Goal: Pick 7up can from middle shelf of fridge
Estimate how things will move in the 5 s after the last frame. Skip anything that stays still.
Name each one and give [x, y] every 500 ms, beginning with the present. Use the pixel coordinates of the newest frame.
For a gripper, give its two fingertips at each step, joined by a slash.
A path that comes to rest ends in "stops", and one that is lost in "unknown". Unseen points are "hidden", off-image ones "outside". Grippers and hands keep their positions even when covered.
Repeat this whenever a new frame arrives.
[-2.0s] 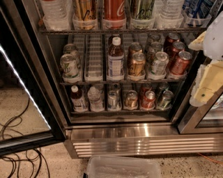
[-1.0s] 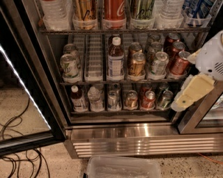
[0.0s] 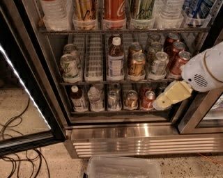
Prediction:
yellow two-finger gripper: [155, 106]/[181, 68] [142, 113]/[174, 80] [130, 120]/[166, 91] [130, 118]/[169, 92] [130, 114]/[171, 92] [147, 109]/[191, 92] [173, 94]/[222, 88] [174, 94]/[221, 86] [165, 93]/[217, 83] [154, 90]/[204, 80] [144, 88]/[190, 78]

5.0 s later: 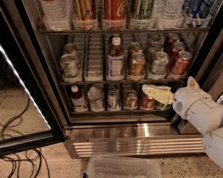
yellow two-finger gripper: [144, 88]/[190, 78] [139, 89]/[185, 78] [139, 86]/[178, 76] [141, 81]/[172, 73] [143, 79]/[170, 72] [141, 76]/[169, 70] [141, 75]/[168, 68] [145, 72]/[169, 67] [144, 69]/[169, 64] [145, 68]/[169, 62] [146, 67]/[169, 62]

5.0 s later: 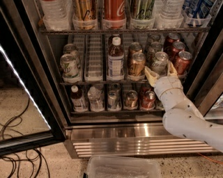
silver and green 7up can: [159, 64] [159, 64] [159, 64] [158, 64] [158, 64] [159, 63] [162, 59] [159, 61] [150, 68] [143, 73] [142, 73]
silver and green 7up can: [154, 55] [154, 55] [154, 55] [154, 55] [154, 55] [154, 55] [154, 55] [156, 59] [158, 62] [159, 64] [159, 64]
silver and green 7up can: [153, 46] [153, 46] [153, 46] [153, 46] [153, 46] [153, 46] [153, 46] [154, 50] [155, 53] [155, 55] [155, 55]
yellow two-finger gripper: [146, 67]/[169, 62] [146, 66]/[170, 61] [146, 65]/[170, 60] [147, 65]/[168, 60] [147, 64]/[168, 60] [149, 63]/[169, 59] [152, 59]/[173, 55] [150, 60]/[171, 56] [141, 67]/[162, 62] [135, 72]/[155, 65] [133, 72]/[154, 65]

